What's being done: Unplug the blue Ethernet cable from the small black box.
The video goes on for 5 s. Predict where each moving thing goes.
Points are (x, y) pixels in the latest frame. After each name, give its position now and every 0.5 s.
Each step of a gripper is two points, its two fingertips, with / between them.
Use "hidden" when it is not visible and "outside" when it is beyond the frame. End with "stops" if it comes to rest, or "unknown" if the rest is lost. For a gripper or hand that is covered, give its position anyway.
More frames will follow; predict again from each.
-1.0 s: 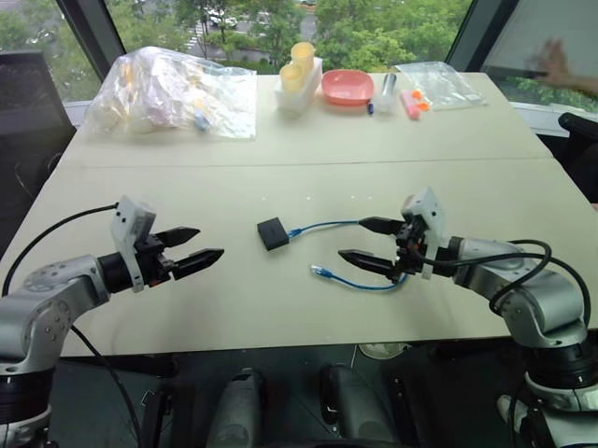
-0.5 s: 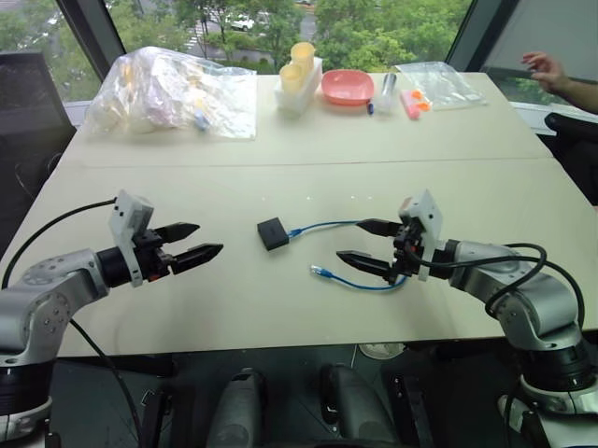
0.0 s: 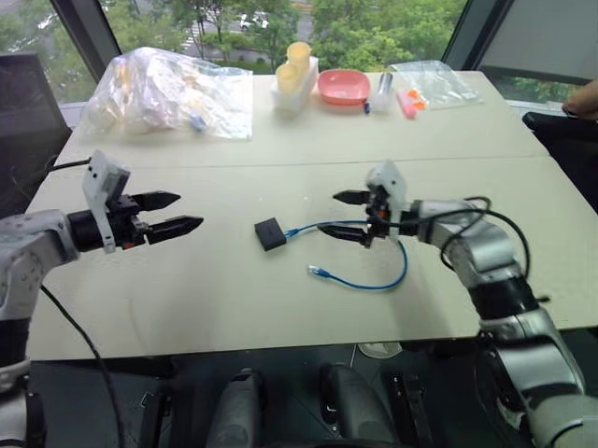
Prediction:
small black box: (273, 233) (273, 233) (265, 237) (281, 190) (270, 177) (267, 181) (267, 177) (267, 165) (267, 160) (269, 154) (259, 153)
blue Ethernet cable: (357, 256) (357, 256) (351, 258) (357, 245) (351, 238) (350, 241) (351, 237) (352, 226) (355, 218) (356, 215) (368, 213)
left gripper: (180, 197)/(204, 219) (194, 234)/(214, 259) (187, 228)/(210, 251) (206, 176)/(219, 184) (249, 169)/(260, 176) (267, 170)/(270, 178) (267, 166)/(269, 173) (268, 152)/(268, 160) (270, 146)/(270, 153) (271, 139)/(271, 147) (261, 138)/(261, 145)
right gripper: (333, 196)/(317, 227) (291, 218)/(286, 249) (282, 238)/(280, 245) (297, 194)/(296, 199) (288, 180)/(288, 188) (285, 185)/(285, 192) (284, 182)/(284, 189) (281, 173)/(283, 180) (279, 163)/(284, 173) (283, 156)/(286, 164) (308, 147)/(311, 154)

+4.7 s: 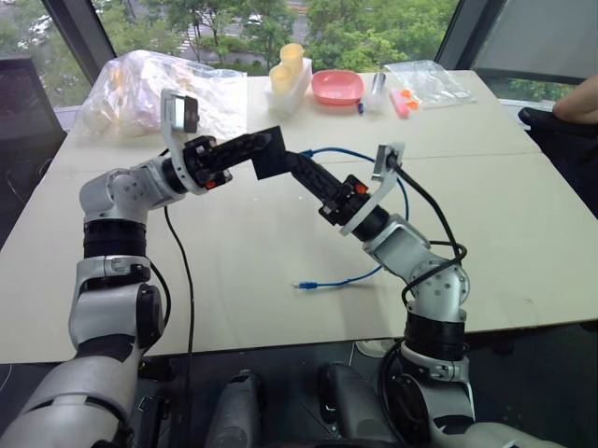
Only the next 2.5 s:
small black box: (269, 152) (252, 153) (236, 155) (233, 161) (272, 175) (306, 186)
blue Ethernet cable: (356, 214) (376, 212) (395, 210) (416, 209) (410, 227) (397, 251)
left gripper: (271, 137)/(271, 145) (254, 139)/(255, 146) (237, 140)/(238, 147) (235, 148)/(236, 155) (277, 164)/(278, 174) (316, 175)/(315, 189)
right gripper: (286, 153)/(289, 161) (323, 143)/(325, 150) (359, 133)/(361, 140) (378, 133)/(380, 139) (369, 178)/(358, 183) (372, 226)/(342, 229)

